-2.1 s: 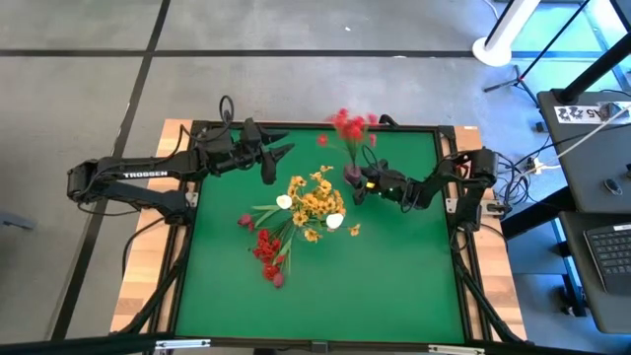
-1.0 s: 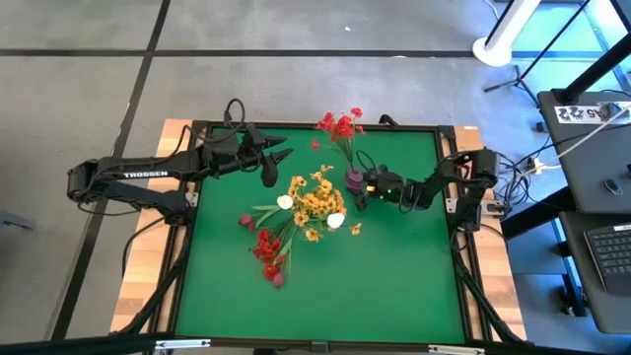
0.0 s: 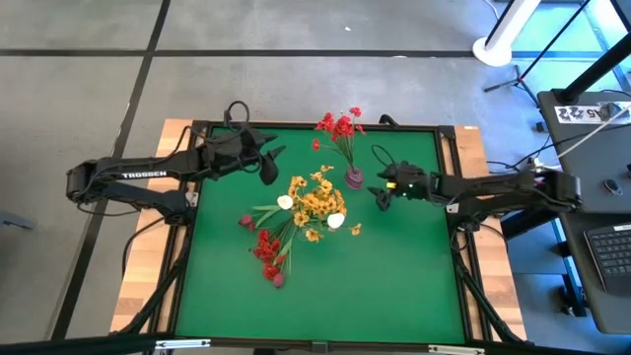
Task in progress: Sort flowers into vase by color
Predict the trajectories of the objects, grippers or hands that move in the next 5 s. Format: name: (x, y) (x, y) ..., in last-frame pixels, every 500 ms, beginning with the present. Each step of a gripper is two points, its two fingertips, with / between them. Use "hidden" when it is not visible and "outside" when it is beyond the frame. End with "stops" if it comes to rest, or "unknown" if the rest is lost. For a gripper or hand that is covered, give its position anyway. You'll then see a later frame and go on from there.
dark pink tulip: (269, 213) (269, 213) (269, 213) (269, 213) (269, 213) (269, 213) (269, 212) (270, 197) (271, 162) (279, 106) (277, 107)
robot's left gripper: (279, 137)/(286, 147) (269, 137)/(277, 146) (269, 138)/(276, 147) (271, 141)/(277, 150) (271, 141)/(278, 150) (271, 142)/(278, 151) (271, 142)/(278, 151) (271, 142)/(278, 152) (268, 134)/(275, 144) (259, 125)/(263, 136) (281, 123)/(284, 134)
robot's right gripper: (368, 189)/(377, 176) (360, 194)/(363, 174) (335, 205)/(337, 185) (324, 207)/(324, 190) (324, 202)/(324, 191) (324, 199)/(324, 193) (323, 199)/(323, 194) (325, 192)/(325, 192) (332, 173)/(332, 173) (345, 143)/(345, 143) (341, 143)/(341, 143)

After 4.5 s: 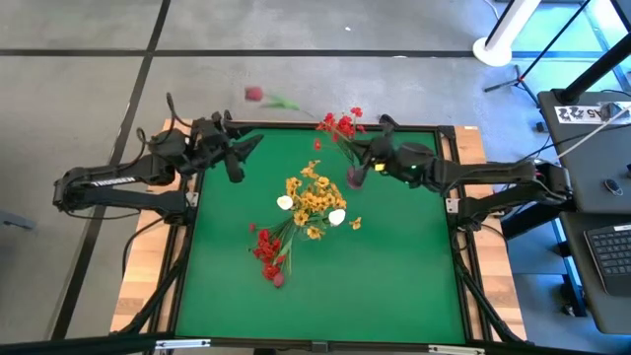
dark pink tulip: (279, 106) (277, 107) (275, 109) (275, 111) (277, 121) (280, 130) (285, 136) (285, 137) (285, 137) (286, 139) (311, 129)
robot's left gripper: (259, 125)/(263, 136) (281, 123)/(284, 134) (295, 109)/(299, 119) (296, 112)/(296, 113) (300, 122)/(300, 122) (308, 139)/(308, 140) (309, 143)/(309, 143) (309, 143)/(309, 143) (309, 143)/(309, 144) (308, 141)/(309, 146) (288, 127)/(292, 140)
robot's right gripper: (345, 143)/(345, 143) (341, 143)/(341, 143) (340, 148)/(340, 148) (339, 150)/(340, 150) (342, 152)/(346, 141) (315, 159)/(317, 147) (314, 156)/(315, 153) (314, 159)/(314, 158) (314, 166)/(314, 159) (315, 157)/(315, 156) (334, 142)/(334, 142)

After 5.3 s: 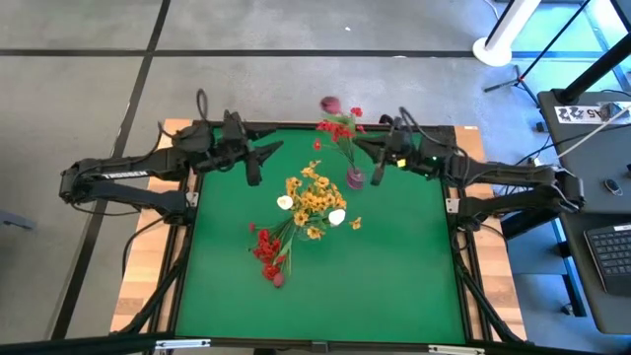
dark pink tulip: (338, 119) (358, 128) (346, 137) (343, 137) (336, 141) (328, 138) stops
red flower bunch: (273, 245) (273, 245) (273, 245) (273, 245) (273, 245) (273, 245) (273, 245) (273, 245) (273, 245) (268, 238) (254, 222)
robot's left gripper: (278, 130)/(282, 142) (276, 134)/(279, 148) (277, 144)/(280, 155) (277, 144)/(280, 155) (277, 144)/(280, 156) (277, 147)/(281, 158) (273, 146)/(278, 157) (250, 176)/(254, 185) (272, 218)/(275, 227) (282, 218)/(288, 230) (276, 215)/(281, 225)
robot's right gripper: (353, 140)/(353, 140) (361, 148)/(361, 148) (352, 153)/(352, 153) (349, 149)/(349, 149) (347, 154)/(348, 152) (351, 156)/(356, 146) (364, 184)/(365, 170) stops

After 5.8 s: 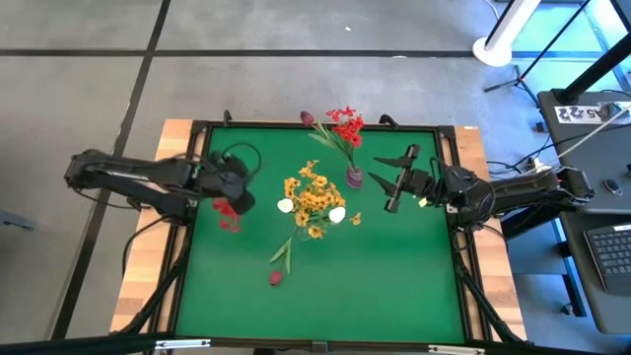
red flower bunch: (233, 197) (246, 175) (267, 162) (273, 159) (270, 156) (275, 128) (304, 102) (344, 105) (356, 110) (356, 114) (344, 112)
robot's left gripper: (248, 178)/(248, 178) (250, 140)/(250, 140) (285, 140)/(285, 140) (297, 145)/(297, 145) (296, 141)/(297, 141) (288, 127)/(293, 137) (245, 111)/(251, 123) (247, 132)/(252, 143) (267, 136)/(271, 146) (292, 131)/(294, 141) (322, 125)/(322, 138)
robot's right gripper: (368, 174)/(373, 160) (349, 152)/(354, 138) (327, 131)/(329, 119) (321, 135)/(322, 125) (323, 133)/(323, 132) (328, 130)/(328, 129) (346, 121)/(346, 121) (367, 137)/(367, 136) (369, 146)/(369, 146) (367, 149)/(367, 148) (348, 147)/(348, 145)

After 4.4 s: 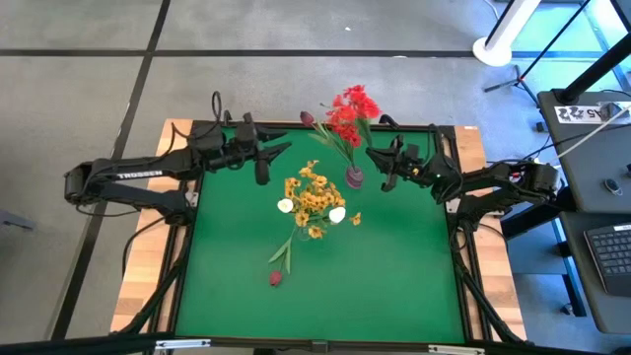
red flower bunch: (357, 114) (351, 110) (314, 120) (312, 117) (314, 119) (314, 123) (318, 126) (318, 125) (318, 123) (326, 129) (332, 127)
robot's left gripper: (287, 134)/(291, 144) (315, 124)/(315, 136) (334, 126)/(335, 140) (334, 130)/(334, 131) (333, 135)/(333, 135) (333, 142)/(333, 142) (332, 143)/(333, 148) (317, 131)/(319, 140) (319, 128)/(319, 128) (333, 139)/(333, 139) (334, 136)/(334, 137)
robot's right gripper: (366, 150)/(366, 150) (356, 146)/(356, 145) (335, 151)/(335, 149) (335, 154)/(335, 149) (329, 154)/(329, 144) (325, 151)/(325, 148) (325, 148)/(325, 148) (328, 144)/(328, 144) (327, 155)/(327, 148) (327, 158)/(327, 145) (327, 152)/(327, 151)

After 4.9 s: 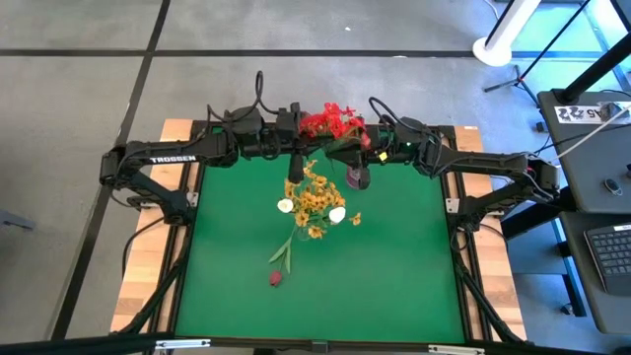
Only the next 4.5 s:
red flower bunch: (330, 129) (337, 119) (369, 108) (396, 130) (386, 138) (376, 142) (374, 150) (370, 154) stops
robot's left gripper: (334, 139)/(334, 139) (318, 123)/(319, 134) (282, 111)/(286, 125) (274, 128)/(277, 139) (277, 141)/(281, 151) (278, 143)/(281, 152) (278, 145)/(281, 154) (278, 145)/(281, 154) (278, 146)/(281, 155) (257, 169)/(260, 177)
robot's right gripper: (327, 152)/(327, 151) (332, 143)/(332, 142) (362, 129)/(362, 129) (376, 146)/(376, 146) (366, 151)/(366, 151) (361, 154)/(361, 153) (357, 160)/(360, 154) (357, 170)/(364, 158) (375, 172)/(381, 160) (401, 174)/(405, 161)

